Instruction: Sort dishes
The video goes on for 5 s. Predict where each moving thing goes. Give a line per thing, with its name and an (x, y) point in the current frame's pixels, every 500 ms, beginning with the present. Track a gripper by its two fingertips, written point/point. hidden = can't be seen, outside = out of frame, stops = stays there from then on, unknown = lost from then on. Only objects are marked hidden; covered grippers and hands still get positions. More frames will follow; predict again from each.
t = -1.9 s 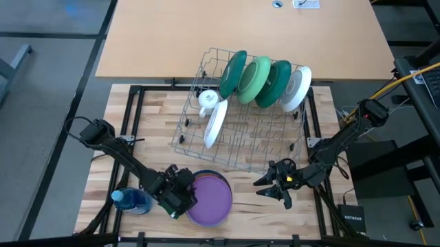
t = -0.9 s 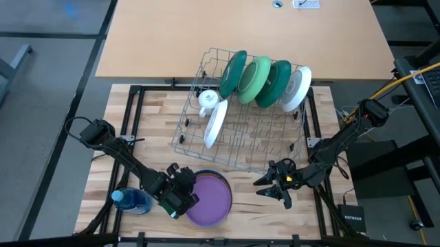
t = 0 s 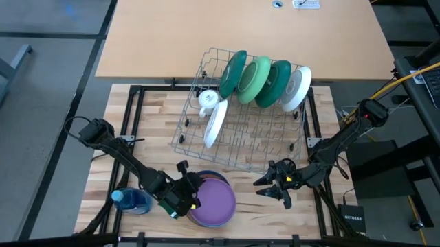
purple plate: (212, 202) (210, 202) (209, 202) (212, 200) (222, 193) (228, 172) (229, 159) (232, 149) (233, 142) (234, 138) (234, 138)
robot's left gripper: (205, 180)/(205, 180) (204, 180)/(204, 181) (203, 180)/(203, 181) (207, 178)/(207, 178) (213, 173)/(213, 173) (212, 157)/(212, 157) (212, 146)/(212, 146) (217, 137)/(217, 137) (221, 133)/(221, 133) (224, 139)/(224, 139) (227, 144)/(227, 144)
robot's right gripper: (256, 193)/(254, 185) (256, 193)/(254, 185) (256, 193)/(254, 185) (256, 193)/(254, 185) (257, 185)/(254, 179) (267, 175)/(260, 174) (264, 163)/(259, 163) (264, 153)/(259, 156) (265, 155)/(260, 158) (263, 140)/(259, 144) (259, 130)/(255, 133)

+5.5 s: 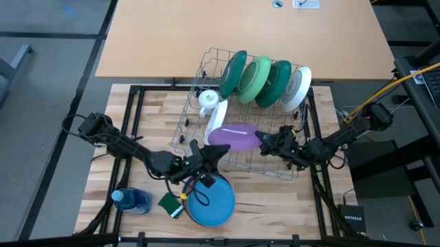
purple plate: (235, 137) (236, 136) (238, 134) (262, 129) (275, 125) (276, 123) (277, 121) (280, 112) (285, 114) (288, 130) (289, 135)
robot's left gripper: (231, 150)/(231, 150) (231, 151)/(232, 152) (226, 145)/(229, 152) (217, 148)/(222, 155) (216, 141)/(221, 149) (217, 142)/(222, 150) (218, 138)/(223, 145) (219, 129)/(224, 136) stops
robot's right gripper: (255, 131)/(252, 133) (253, 136)/(252, 136) (252, 140)/(251, 140) (266, 141)/(266, 140) (290, 148)/(290, 148) (295, 154)/(295, 154) (289, 134)/(289, 134) (271, 125)/(271, 124) (287, 126)/(287, 126) (290, 136)/(290, 136) (289, 141)/(289, 141)

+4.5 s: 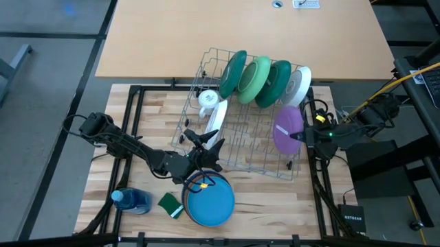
purple plate: (288, 130) (289, 135) (287, 139) (284, 142) stops
robot's left gripper: (219, 130)/(224, 137) (219, 130)/(224, 138) (219, 131)/(224, 139) (218, 132)/(223, 139) (218, 132)/(223, 140) (218, 136)/(223, 143) (215, 154)/(220, 163) (203, 181)/(206, 190) (186, 185)/(190, 193) (188, 188)/(193, 195) (191, 190)/(196, 196)
robot's right gripper: (290, 136)/(290, 136) (289, 141)/(289, 141) (287, 145)/(287, 145) (287, 146)/(289, 145) (292, 148)/(297, 146) (294, 161)/(298, 158) (274, 181)/(276, 177) (259, 207)/(261, 201) (251, 219)/(253, 213) stops

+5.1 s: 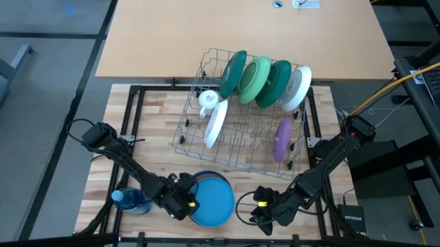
light blue plate: (211, 202) (210, 204) (222, 198) (226, 178) (225, 155) (228, 143) (236, 132) (244, 113) (251, 106) (251, 107) (247, 107)
robot's left gripper: (192, 190)/(196, 195) (197, 189)/(197, 189) (210, 180)/(210, 180) (215, 171)/(215, 171) (207, 144)/(207, 144) (214, 131)/(214, 131) (219, 122)/(219, 122) (227, 106)/(227, 106) (227, 96)/(227, 96) (224, 101)/(224, 101) (224, 104)/(224, 104)
robot's right gripper: (250, 220)/(251, 214) (250, 220)/(251, 214) (244, 218)/(248, 215) (267, 181)/(268, 177) (273, 161)/(274, 160) (259, 150)/(261, 151) (263, 142)/(264, 143) (277, 124)/(277, 126) (291, 108)/(289, 111) (289, 114)/(287, 115) (278, 128)/(278, 125)

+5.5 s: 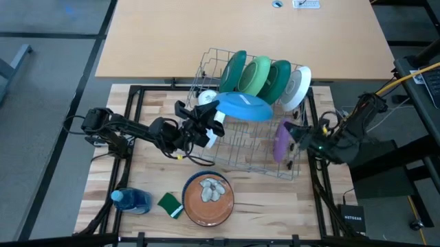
light blue plate: (243, 106) (244, 107) (245, 117) (246, 131) (245, 143) (242, 149) (240, 156) (238, 162) (241, 164) (240, 166) (242, 169)
robot's left gripper: (219, 101)/(219, 101) (219, 97)/(219, 97) (221, 104)/(221, 104) (221, 120)/(221, 120) (219, 128)/(219, 128) (217, 136)/(217, 136) (214, 144)/(214, 144) (212, 145)/(212, 145) (217, 148)/(217, 148) (217, 149)/(217, 149) (220, 151)/(220, 151)
robot's right gripper: (284, 124)/(285, 123) (289, 115)/(287, 117) (288, 112)/(284, 116) (280, 122)/(276, 127) (274, 131)/(270, 134) (272, 136)/(267, 140) (272, 140)/(267, 144) (272, 140)/(267, 144) (272, 140)/(267, 144) (270, 145)/(265, 148) (268, 151)/(263, 154)

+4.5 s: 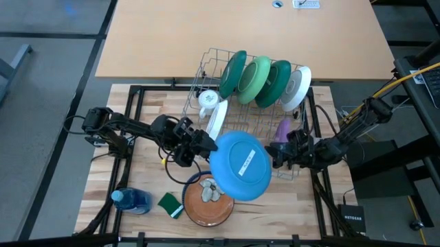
light blue plate: (240, 166) (242, 169) (243, 171) (244, 172) (245, 174) (244, 169) (245, 162) (253, 148) (270, 128) (282, 112) (289, 103)
robot's left gripper: (217, 149)/(217, 149) (220, 151)/(220, 151) (228, 153)/(228, 153) (232, 155)/(232, 155) (233, 154)/(233, 154) (238, 146)/(238, 147) (241, 130)/(242, 134) (239, 112)/(242, 119) (235, 110)/(239, 117) (236, 122)/(239, 129) (236, 124)/(239, 131)
robot's right gripper: (270, 145)/(265, 148) (268, 151)/(263, 154) (269, 155)/(264, 157) (262, 156)/(258, 158) (262, 160)/(258, 161) (262, 165)/(261, 165) (264, 161)/(262, 160) (270, 156)/(269, 156) (285, 140)/(284, 139) (296, 121)/(295, 120) (302, 109)/(302, 109)

